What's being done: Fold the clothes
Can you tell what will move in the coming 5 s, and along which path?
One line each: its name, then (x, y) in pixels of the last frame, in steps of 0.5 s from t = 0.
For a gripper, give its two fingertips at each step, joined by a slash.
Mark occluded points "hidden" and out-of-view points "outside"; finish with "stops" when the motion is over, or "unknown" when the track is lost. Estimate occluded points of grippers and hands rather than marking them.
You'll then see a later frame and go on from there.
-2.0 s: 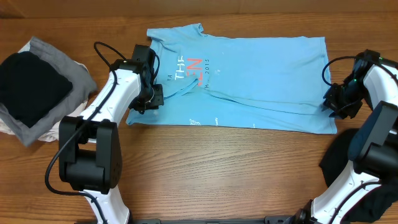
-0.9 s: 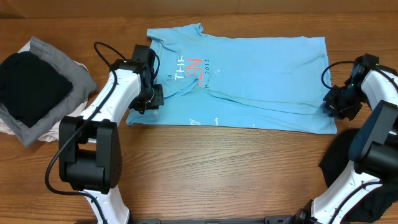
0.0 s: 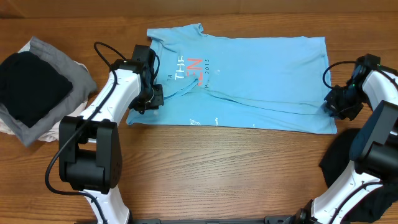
light blue t-shirt: (239, 81) (239, 81) (239, 81) (239, 81) (239, 81) (239, 81) (239, 81) (239, 81) (239, 81) (234, 91) (230, 104)
robot's left gripper: (150, 107)/(155, 107) (150, 107)/(155, 107) (150, 107)/(155, 107) (150, 107)/(155, 107) (150, 107)/(155, 107) (150, 107)/(155, 107) (150, 107)/(155, 107) (150, 105)/(155, 104) (150, 114)/(156, 113) (139, 132)/(145, 131) (125, 157)/(130, 156)
robot's right gripper: (326, 112)/(331, 115) (325, 115)/(329, 118) (326, 118)/(327, 119) (329, 110)/(333, 113) (329, 107)/(334, 111) (331, 110)/(331, 110) (331, 90)/(335, 93) (332, 107)/(334, 108) (326, 118)/(327, 119) (324, 138)/(324, 138) (329, 154)/(329, 154)

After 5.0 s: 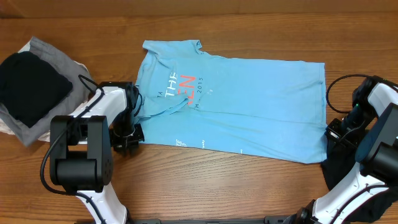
robot's left gripper: (125, 157)/(130, 156) (122, 125)/(141, 121) (130, 46)/(152, 43) (147, 45)/(162, 39) (143, 51)/(156, 42) (141, 48)/(152, 39) (149, 45)/(151, 43) (151, 49)/(152, 48) (156, 69)/(156, 69) stops
robot's right gripper: (329, 154)/(329, 154) (334, 126)/(338, 129) (319, 107)/(330, 115) (319, 108)/(330, 116) (319, 108)/(331, 115) (319, 108)/(330, 116) (320, 107)/(331, 114) (323, 100)/(329, 103) (314, 62)/(326, 69) (315, 61)/(327, 67) (315, 62)/(322, 65)

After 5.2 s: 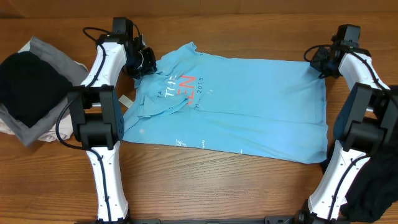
light blue t-shirt: (230, 105) (229, 105) (230, 108) (228, 114) (227, 121) (225, 125) (223, 128) stops
robot's left gripper: (155, 70)/(155, 70) (147, 47)/(147, 47) (147, 59)/(147, 59) (140, 80)/(140, 80) (139, 84)/(139, 84) (134, 103)/(134, 103) (128, 123)/(129, 123) (124, 125)/(125, 125) (120, 123)/(129, 122) (130, 114)/(139, 112) (144, 108)/(154, 106)
robot's right gripper: (319, 66)/(319, 66) (331, 67)/(332, 67) (335, 80)/(335, 80) (337, 87)/(337, 87) (341, 113)/(341, 113) (335, 130)/(335, 130) (330, 142)/(330, 142) (327, 147)/(329, 148) (323, 142)/(334, 149) (319, 138)/(335, 146) (311, 132)/(326, 141)

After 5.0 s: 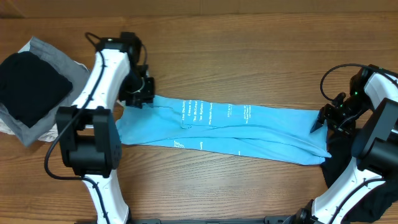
light blue t-shirt: (223, 129) (222, 130) (224, 125) (222, 121) (205, 122) stops
robot's left gripper: (144, 108)/(154, 106) (148, 108)/(157, 107) (148, 108)/(156, 107) (129, 97)/(138, 95) stops
robot's right gripper: (311, 132)/(326, 141) (309, 137)/(324, 146) (317, 138)/(318, 138) (310, 106)/(311, 106) (250, 110)/(250, 110) (242, 116)/(245, 116) (237, 119)/(246, 119) (235, 115)/(244, 116) (224, 104)/(233, 104) (229, 105)/(230, 105) (227, 98)/(227, 98)

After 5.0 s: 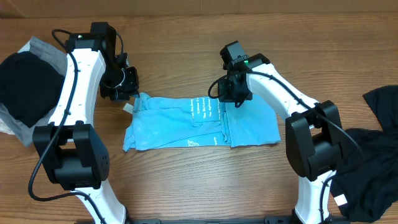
light blue t-shirt: (203, 121) (203, 121) (200, 121) (197, 121) (193, 121) (174, 116) (179, 117) (182, 118) (183, 118) stops
robot's left gripper: (130, 99)/(139, 96) (129, 100)/(140, 97) (116, 105)/(139, 101) (134, 122)/(155, 122) (131, 120)/(133, 120) (119, 94)/(121, 93) (181, 94)/(183, 94) (183, 106)/(186, 106) (192, 109)/(195, 109) (191, 94)/(208, 96) (161, 69)/(176, 69)
robot's right gripper: (227, 98)/(227, 98) (225, 107)/(229, 107) (258, 91)/(277, 95) (271, 92)/(293, 97) (273, 93)/(296, 98) (272, 99)/(296, 104) (272, 99)/(296, 104) (272, 100)/(296, 104) (273, 100)/(296, 105) (272, 101)/(295, 105) (203, 108)/(219, 106)

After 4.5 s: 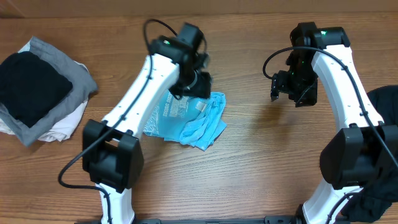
light blue t-shirt: (185, 119) (185, 120) (184, 121) (184, 123) (181, 125) (181, 126) (182, 125) (183, 125) (183, 125) (184, 125) (171, 107)
robot's left gripper: (191, 94)/(208, 96) (161, 69)/(176, 69) (159, 96)/(174, 96) (157, 113)/(157, 113) (151, 116)/(159, 116) (150, 114)/(159, 115) (151, 114)/(157, 114) (149, 122)/(154, 122) (139, 99)/(163, 98) (173, 97)/(192, 102) (195, 110)/(196, 110)
robot's right gripper: (272, 101)/(295, 105) (203, 108)/(219, 106) (195, 129)/(200, 129) (222, 121)/(225, 121) (197, 130)/(204, 126) (194, 138)/(203, 134) (217, 123)/(218, 123) (233, 112)/(239, 111) (272, 102)/(279, 103) stops

